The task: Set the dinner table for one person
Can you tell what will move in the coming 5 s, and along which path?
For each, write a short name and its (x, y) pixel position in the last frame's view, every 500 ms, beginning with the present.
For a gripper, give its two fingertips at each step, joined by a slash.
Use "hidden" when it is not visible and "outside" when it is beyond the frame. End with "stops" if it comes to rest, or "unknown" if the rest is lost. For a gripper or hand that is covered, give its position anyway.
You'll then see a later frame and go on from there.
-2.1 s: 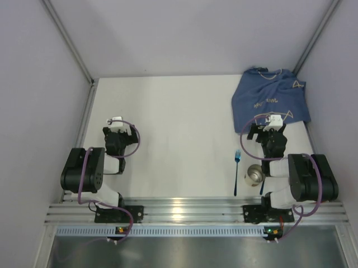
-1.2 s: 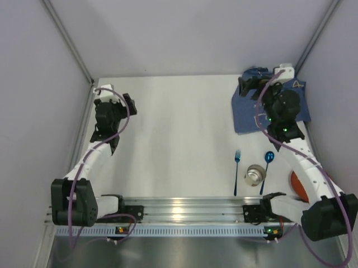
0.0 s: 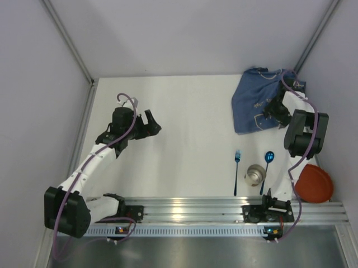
blue cloth placemat: (270, 100) (269, 101) (230, 110) (182, 125) (181, 125) (181, 121) (181, 116) stops
blue fork: (237, 171) (237, 171) (234, 172) (224, 178) (223, 178) (228, 170) (235, 157) (235, 157) (235, 157) (235, 157) (229, 148)
robot's left gripper: (144, 131)/(160, 128) (145, 133)/(161, 130) (141, 130)/(159, 128) (138, 137)/(156, 135) (140, 143)/(157, 140) (137, 142)/(155, 139) (140, 138)/(158, 133) (135, 140)/(153, 135) (126, 149)/(144, 144) (124, 148)/(143, 143) (138, 149)/(154, 147)
robot's right gripper: (267, 119)/(280, 128) (267, 122)/(267, 122) (169, 90)/(180, 101) (190, 102)/(199, 115) (210, 125)/(225, 133) (213, 115)/(229, 122) (217, 103)/(232, 110) (233, 108)/(251, 115) (230, 155)/(239, 157) (233, 155)/(236, 155) (240, 156)/(240, 157)

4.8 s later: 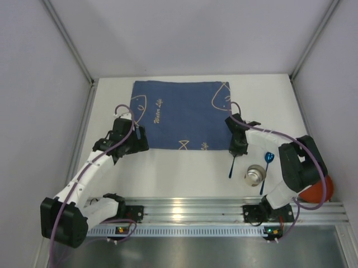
blue cloth placemat: (181, 116) (181, 116) (181, 116) (181, 116) (181, 116) (177, 117) (173, 119) (170, 119) (172, 119) (177, 117) (177, 117)
blue fork: (234, 157) (218, 131) (201, 127) (198, 128) (179, 114) (161, 113) (147, 115) (140, 116) (142, 116) (146, 118) (147, 118)
metal cup: (255, 175) (255, 175) (255, 175) (255, 175) (255, 175) (255, 175) (255, 175) (255, 175) (255, 175) (252, 173) (235, 126)
robot's left gripper: (129, 149)/(147, 146) (171, 147)/(185, 150) (184, 145)/(197, 149) (195, 151)/(195, 151) (186, 139)/(186, 139) (158, 128)/(158, 128) (142, 131)/(154, 128) (129, 126)/(145, 123) (156, 145)/(171, 146) (171, 145)/(185, 147) (169, 136)/(185, 137)
robot's right gripper: (236, 155)/(236, 155) (221, 131)/(222, 131) (202, 127)/(202, 127) (198, 127)/(198, 127) (189, 124)/(208, 131) (211, 134)/(229, 142) (216, 136)/(235, 144) (230, 151)/(250, 159) (236, 161)/(257, 169) (239, 163)/(250, 168) (236, 128)/(237, 128)

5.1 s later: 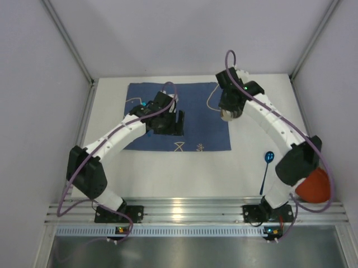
metal cup: (230, 111) (213, 99) (214, 99) (233, 109) (233, 109) (233, 109) (232, 109) (228, 96) (220, 88) (209, 96) (211, 98)
robot's left gripper: (167, 134)/(183, 135) (160, 139)/(176, 139) (161, 139)/(177, 140) (166, 144)/(182, 145) (168, 144)/(183, 145) (166, 143)/(181, 144) (170, 136)/(185, 138) (169, 135)/(184, 137) (163, 130)/(179, 132) (150, 131)/(166, 132) (151, 133)/(167, 134)
robot's right gripper: (226, 108)/(226, 108) (207, 95)/(208, 96) (208, 94)/(223, 99) (265, 144)/(280, 156) (252, 125)/(263, 136) (241, 96)/(247, 106) (236, 97)/(239, 104) (234, 102)/(234, 102) (208, 62)/(208, 62) (206, 92)/(207, 92) (201, 89)/(210, 89)

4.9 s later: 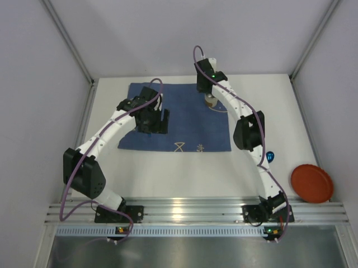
blue spoon: (266, 170) (266, 170) (266, 170) (266, 170) (264, 168) (253, 145) (198, 114) (195, 120) stops
robot's left gripper: (150, 133)/(166, 134) (153, 138)/(169, 138) (156, 157)/(171, 158) (157, 157)/(171, 157) (155, 161)/(170, 161) (159, 149)/(174, 149) (150, 138)/(166, 136) (133, 140)/(151, 136) (139, 140)/(156, 137) (153, 140)/(169, 138) (154, 136)/(170, 134)
robot's right gripper: (202, 90)/(210, 90) (217, 74)/(231, 76) (270, 145)/(283, 156) (259, 162)/(268, 171) (265, 167)/(265, 167) (254, 142)/(255, 142) (196, 109)/(196, 109) (192, 116)/(196, 116) (200, 114)/(209, 115) (274, 143)/(286, 150) (293, 161)/(302, 170)

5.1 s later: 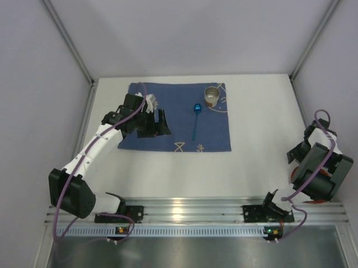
red plate: (312, 183) (308, 185) (263, 106) (201, 87) (182, 106) (176, 114) stops
robot's left gripper: (154, 135)/(170, 133) (153, 135)/(170, 133) (145, 131)/(162, 129) (132, 136)/(150, 131) (123, 139)/(143, 134) (120, 143)/(140, 138) (119, 146)/(139, 142) (125, 142)/(141, 142) (117, 140)/(134, 138) (117, 132)/(134, 130) (117, 130)/(134, 128)
robot's right gripper: (291, 164)/(300, 173) (294, 171)/(294, 171) (266, 70)/(266, 70) (183, 89)/(183, 89) (163, 109)/(163, 109) (153, 117)/(163, 117) (159, 111)/(174, 110) (221, 129)/(242, 129) (233, 138)/(254, 140) (250, 132)/(272, 132) (251, 130)/(271, 130)

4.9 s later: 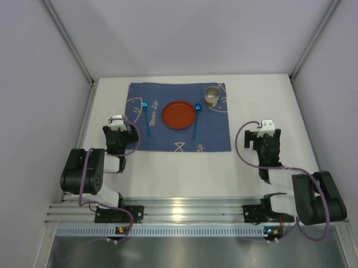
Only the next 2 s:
robot's right gripper: (249, 134)/(269, 133) (249, 127)/(268, 127) stops

